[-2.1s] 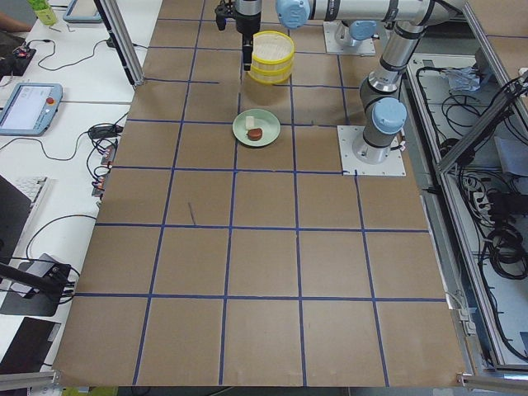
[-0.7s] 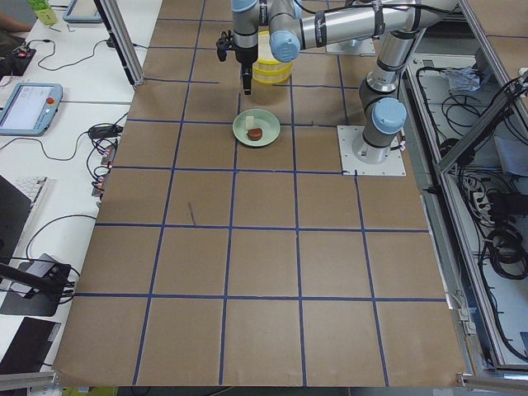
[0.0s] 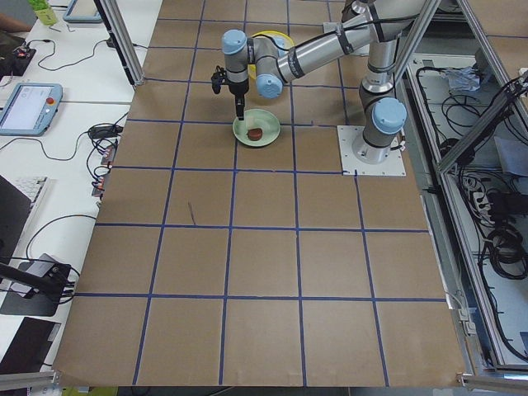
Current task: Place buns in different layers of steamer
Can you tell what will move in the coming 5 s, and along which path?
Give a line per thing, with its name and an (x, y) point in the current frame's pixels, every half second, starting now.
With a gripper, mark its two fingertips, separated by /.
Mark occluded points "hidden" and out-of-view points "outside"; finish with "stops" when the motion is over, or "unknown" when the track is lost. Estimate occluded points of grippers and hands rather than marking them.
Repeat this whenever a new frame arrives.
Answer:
white bun: (250, 122) (250, 122) (249, 122) (247, 120) (244, 118) (242, 110) (240, 101) (240, 92) (243, 83) (250, 72) (255, 64)
yellow steamer layer: (271, 51) (271, 51) (271, 51) (271, 51) (271, 51) (271, 49) (271, 48) (270, 38) (269, 26) (268, 17) (266, 11)
robot's left gripper: (242, 119)/(242, 104) (246, 125)/(245, 110) (247, 125)/(246, 110) (250, 124)/(249, 112) (245, 115)/(245, 114) (238, 104)/(237, 103) (240, 98)/(240, 97) (240, 95)/(240, 94) (244, 79)/(244, 78) (247, 73)/(247, 73) (257, 59)/(257, 58)
robot's right gripper: outside outside (262, 27)/(264, 16) (266, 35)/(268, 24) (268, 36)/(269, 29) (269, 36)/(269, 32) (270, 37)/(270, 33) (271, 36)/(271, 35) (269, 31)/(269, 30) (265, 16)/(265, 15) (267, 2)/(267, 1)

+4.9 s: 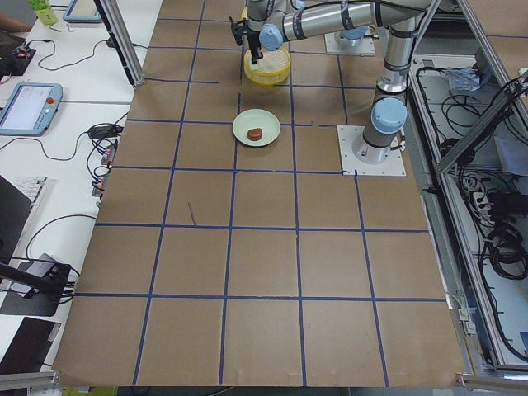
brown bun: (255, 134) (255, 134) (255, 134) (255, 134) (255, 134) (255, 134) (255, 134) (255, 134) (252, 129) (246, 120) (244, 106)
yellow steamer layer: (266, 11) hidden hidden hidden (267, 21) (267, 40) (267, 45) (267, 48) stops
robot's left gripper: (255, 64)/(254, 63) (261, 58)/(260, 56) (260, 56)/(257, 48) (241, 65)/(241, 50) (244, 103)/(245, 88) (250, 123)/(251, 108) (254, 131)/(254, 116) (258, 137)/(257, 123) (260, 138)/(259, 129) (253, 130)/(253, 128) (246, 100)/(246, 99)
robot's right gripper: (266, 6)/(266, 5) outside outside outside (267, 7)/(267, 6) (268, 25)/(268, 24) (269, 31)/(269, 30) stops

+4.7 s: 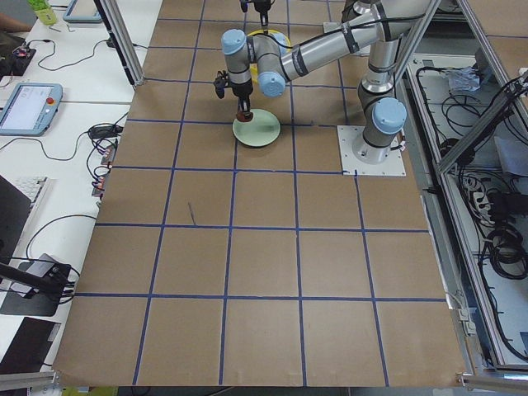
brown bun: (244, 116) (244, 99) (245, 82) (245, 67) (246, 65) (246, 58) (252, 49) (259, 42) (262, 47) stops
robot's left gripper: (249, 119)/(249, 117) (246, 89)/(246, 87) (248, 75)/(248, 73) (250, 70)/(250, 68) (250, 69)/(250, 67) (251, 62)/(251, 61) (254, 51)/(253, 49) (264, 44)/(263, 43) (271, 45)/(269, 39) (258, 51)/(260, 38) (244, 64)/(251, 50)
robot's right gripper: (268, 34)/(268, 33) (268, 35)/(268, 34) (269, 35)/(269, 34) (269, 36)/(269, 33) (266, 35)/(266, 25) (256, 14)/(258, 6) outside outside stops

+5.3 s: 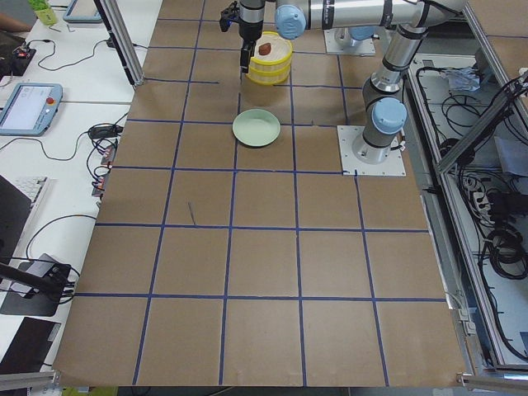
robot's left gripper: (246, 73)/(251, 57) (250, 75)/(256, 59) (253, 74)/(258, 59) (253, 75)/(259, 59) (253, 75)/(259, 59) (254, 75)/(259, 60) (254, 74)/(260, 59) (260, 73)/(265, 57) stops

